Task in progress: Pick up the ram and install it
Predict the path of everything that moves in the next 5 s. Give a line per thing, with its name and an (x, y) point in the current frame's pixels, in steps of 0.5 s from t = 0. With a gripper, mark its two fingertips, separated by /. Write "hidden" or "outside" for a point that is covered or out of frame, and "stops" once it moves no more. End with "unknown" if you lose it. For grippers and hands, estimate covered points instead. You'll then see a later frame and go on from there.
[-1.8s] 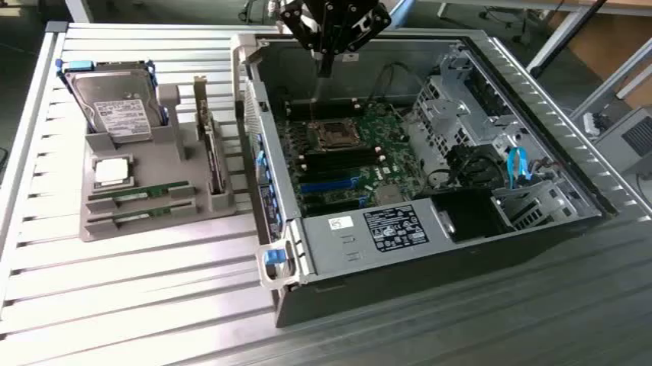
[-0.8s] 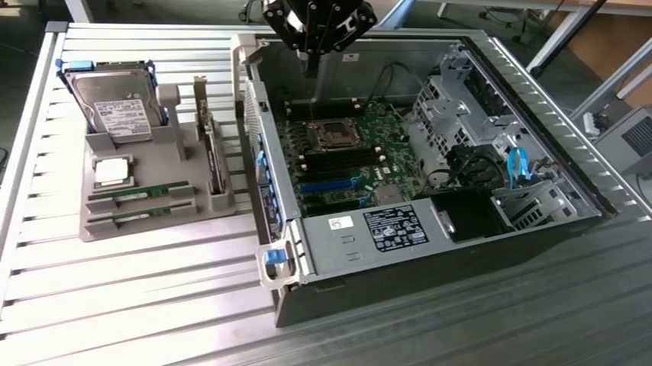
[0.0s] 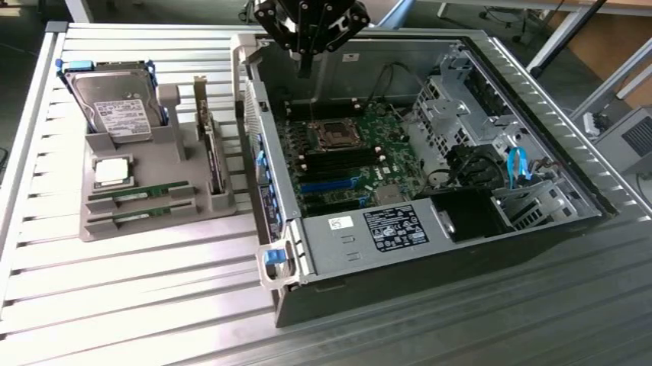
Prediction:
black robot gripper: (301, 76)/(307, 76) (291, 77)/(297, 77) (281, 77)/(287, 77) (272, 78)/(278, 78) (262, 78)/(268, 78) (252, 78)/(258, 78) (242, 78)/(249, 78) (233, 79)/(239, 79) (222, 79)/(228, 79) (208, 80)/(215, 80) (194, 80)/(201, 80)

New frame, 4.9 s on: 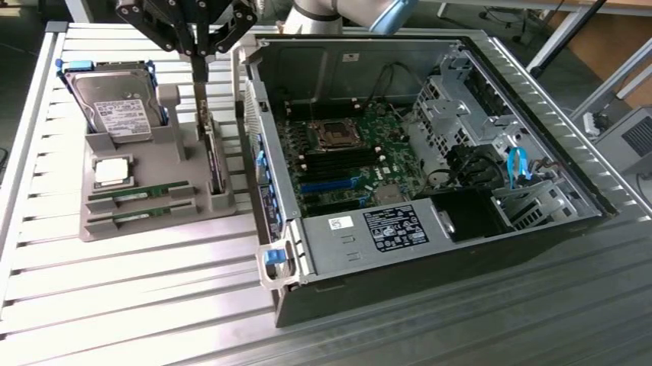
black robot gripper: (197, 80)/(204, 80) (181, 81)/(188, 81) (165, 82)/(173, 82) (150, 82)/(157, 82) (137, 82)/(144, 82) (134, 82)/(141, 82) (133, 84)/(141, 84) (133, 87)/(141, 87) (133, 96)/(141, 96) (132, 102)/(141, 102) (132, 104)/(141, 104)

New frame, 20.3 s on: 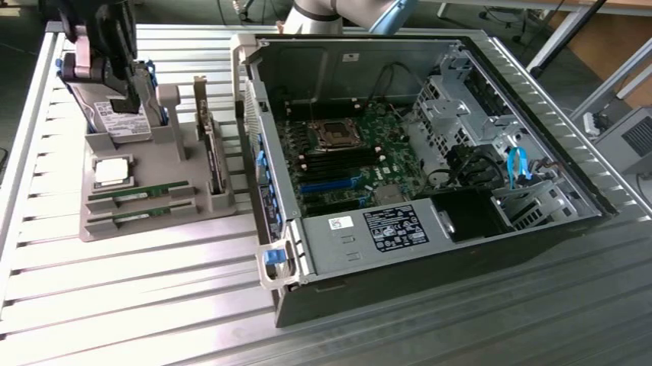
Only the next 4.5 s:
black robot gripper: (124, 111)/(127, 106) (125, 111)/(127, 106) (125, 114)/(127, 109) (125, 120)/(127, 115) (125, 121)/(127, 116) (124, 123)/(127, 117) (125, 125)/(127, 120) (127, 128)/(129, 123) (127, 130)/(129, 125) (128, 133)/(130, 128)

